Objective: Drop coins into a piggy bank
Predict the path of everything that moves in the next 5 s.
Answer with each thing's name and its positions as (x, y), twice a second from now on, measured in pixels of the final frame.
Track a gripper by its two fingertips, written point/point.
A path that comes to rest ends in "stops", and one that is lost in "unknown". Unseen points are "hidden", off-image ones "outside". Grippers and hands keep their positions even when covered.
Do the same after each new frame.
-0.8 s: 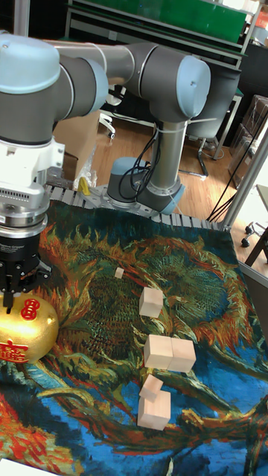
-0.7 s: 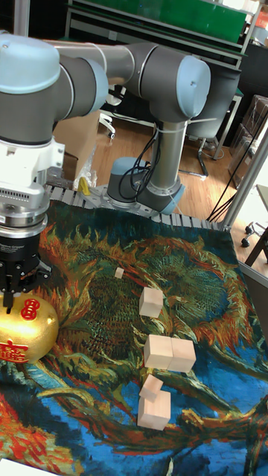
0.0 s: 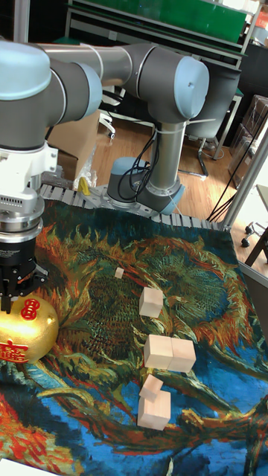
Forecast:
black robot gripper: (3, 310)/(8, 311) (4, 312)/(9, 313) (4, 314)/(9, 315) (4, 315)/(9, 316) (3, 314)/(9, 314) (2, 312)/(10, 313) (0, 309)/(13, 311) (9, 308)/(20, 309) (21, 307)/(28, 308) (38, 308)/(42, 309) (56, 312)/(60, 312)

